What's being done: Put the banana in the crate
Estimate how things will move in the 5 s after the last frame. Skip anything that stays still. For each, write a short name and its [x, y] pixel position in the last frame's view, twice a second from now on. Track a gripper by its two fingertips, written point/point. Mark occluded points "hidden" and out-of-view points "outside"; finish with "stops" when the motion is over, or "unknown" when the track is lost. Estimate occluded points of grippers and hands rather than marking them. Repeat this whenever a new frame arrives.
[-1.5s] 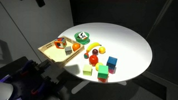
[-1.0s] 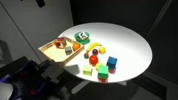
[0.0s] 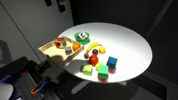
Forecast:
gripper: [62, 13]/[50, 7] [76, 25]/[66, 19] [88, 31]/[77, 26] [94, 32]/[83, 28] [94, 32]/[83, 28] [94, 34]/[84, 30] [97, 36]/[87, 32] [97, 38]/[88, 34] [96, 41]/[89, 36] [95, 45]/[89, 40] [95, 45]/[89, 41]

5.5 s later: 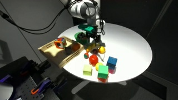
yellow banana: [93, 46] [93, 46] [93, 46] [93, 46] [93, 46] [93, 46] [93, 44] [93, 41] [89, 39] [84, 37] [80, 37]
gripper: [96, 46]/[89, 42] [96, 46]/[89, 43] [96, 46]/[89, 43] [97, 46]/[90, 43] [97, 46]/[90, 43] [96, 47]/[92, 45] [96, 45]/[93, 44] [96, 41]/[93, 40] [91, 40]/[88, 38] [87, 38]/[84, 37] [83, 38]/[79, 37]

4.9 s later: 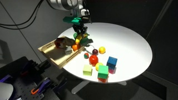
yellow banana: [80, 37] [79, 38] [76, 38] [72, 38] [68, 38] [63, 38] [61, 40] [63, 42] [61, 47] [59, 49] [59, 49]
gripper: [83, 38]/[79, 37] [82, 38]/[78, 37] [81, 38]/[78, 37] [75, 39]/[72, 38] [71, 38]/[68, 37] [66, 38]/[64, 36] [63, 40]/[61, 39] [66, 43]/[63, 41] [68, 43]/[62, 42] [68, 42]/[62, 39] [66, 39]/[60, 36]

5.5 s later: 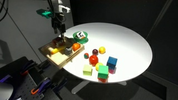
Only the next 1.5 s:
gripper: [62, 37]/[56, 34] [58, 36]/[53, 33] [54, 35]/[50, 31] [52, 33]/[48, 30]

